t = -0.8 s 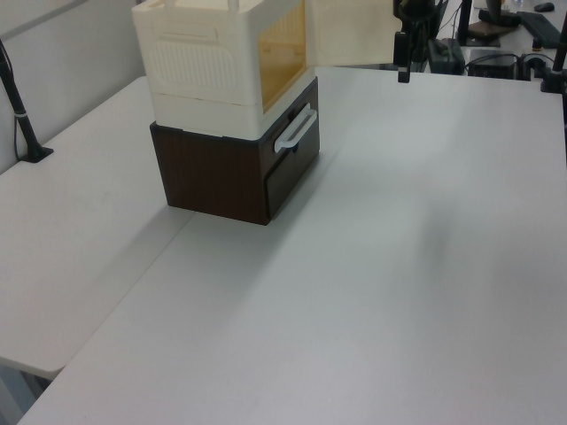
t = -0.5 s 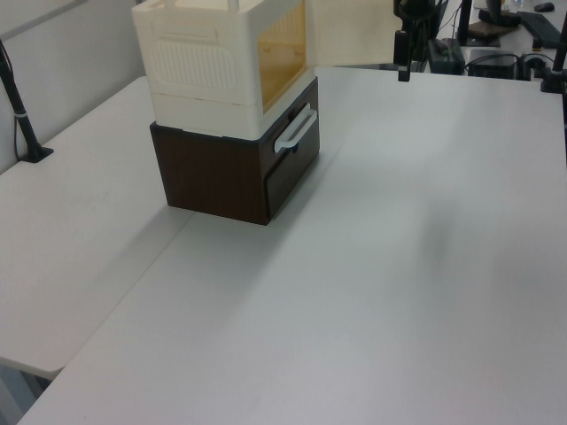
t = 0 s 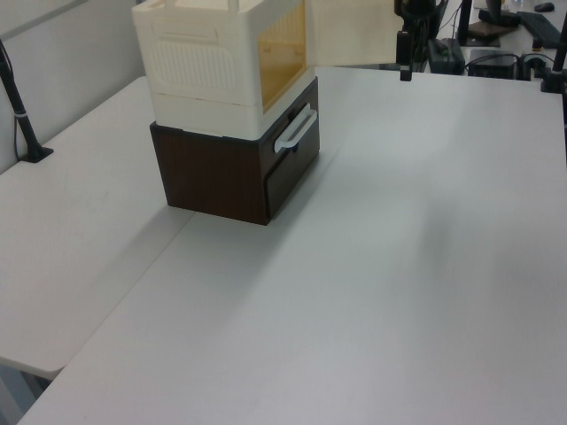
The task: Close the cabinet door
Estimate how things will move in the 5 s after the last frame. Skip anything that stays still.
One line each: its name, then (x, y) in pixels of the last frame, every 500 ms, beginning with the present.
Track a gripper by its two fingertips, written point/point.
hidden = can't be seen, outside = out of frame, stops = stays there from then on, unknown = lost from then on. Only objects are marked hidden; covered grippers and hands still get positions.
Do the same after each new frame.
cream cabinet door with orange handle: (368, 26) (368, 26) (368, 26) (368, 26) (368, 26) (368, 26) (367, 26) (347, 47) (301, 55) (290, 55) (284, 54)
gripper: (416, 63)/(406, 81) (412, 74)/(412, 74) (412, 52)/(412, 52) (418, 1)/(418, 1) outside outside outside (369, 15)/(369, 15) (342, 21)/(342, 21) (308, 19)/(308, 19) (298, 23)/(298, 23)

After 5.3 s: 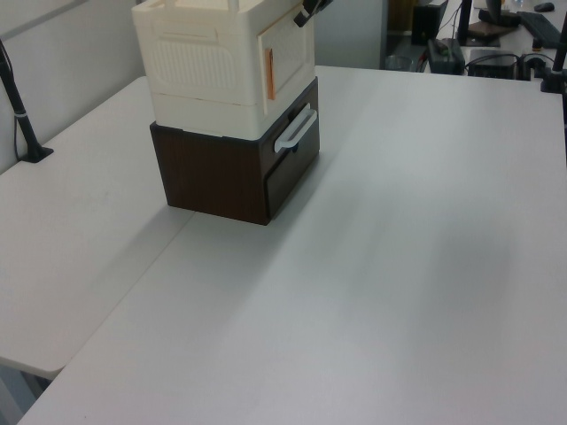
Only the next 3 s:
gripper: (297, 24)/(297, 24) (293, 18)/(293, 18) (306, 41)/(306, 42) (362, 63)/(362, 63) (416, 55)/(416, 55) (426, 50)/(422, 57) (431, 37)/(423, 54)

